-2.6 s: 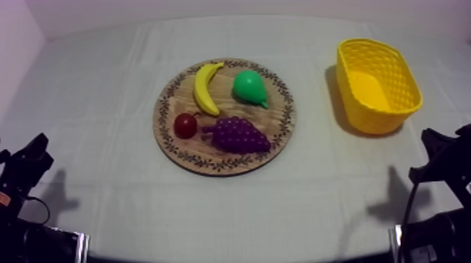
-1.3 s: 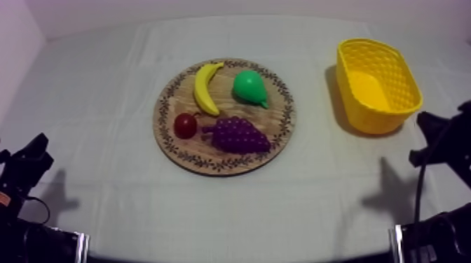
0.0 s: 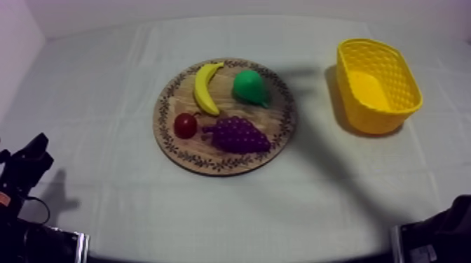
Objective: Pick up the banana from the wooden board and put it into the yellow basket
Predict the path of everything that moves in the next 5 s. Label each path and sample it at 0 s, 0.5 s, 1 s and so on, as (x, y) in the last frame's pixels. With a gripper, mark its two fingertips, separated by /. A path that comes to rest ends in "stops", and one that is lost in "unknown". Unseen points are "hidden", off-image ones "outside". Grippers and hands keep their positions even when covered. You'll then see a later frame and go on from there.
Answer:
yellow banana: (205, 89) (205, 89) (205, 89) (205, 89) (205, 89) (205, 89) (204, 89) (204, 89) (205, 84) (207, 73) (208, 63)
robot's right gripper: outside (228, 25)/(229, 25) (199, 40)/(200, 40) (193, 47)/(213, 42) (174, 57)/(226, 46) (176, 62)/(223, 51) (179, 88)/(222, 75) (184, 91)/(225, 79) (192, 90)/(215, 83) (194, 92)/(210, 87) (193, 59)/(211, 55)

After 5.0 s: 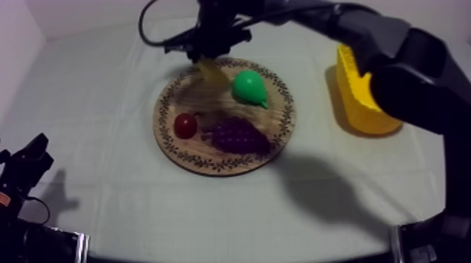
yellow banana: (208, 63) (276, 47) (343, 31) (383, 33) (382, 59) (378, 75) (375, 86) (372, 93) (371, 96) (369, 99) (369, 99)
robot's right gripper: (193, 59)/(211, 55) outside outside (371, 27)/(388, 31) (367, 55)/(384, 57) (364, 70)/(380, 72) (358, 75)/(378, 77) (368, 73)/(372, 74) (387, 44)/(388, 44) (417, 62)/(417, 62) (426, 122)/(427, 122)

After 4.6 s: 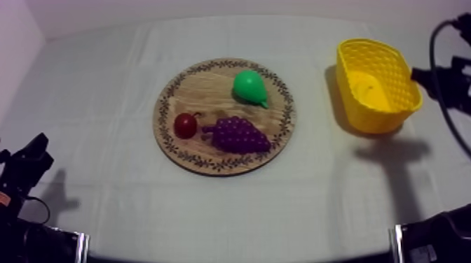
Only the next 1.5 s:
robot's right gripper: (420, 78)/(421, 78) (426, 128)/(427, 128) (428, 137)/(429, 137) (433, 133)/(433, 133)

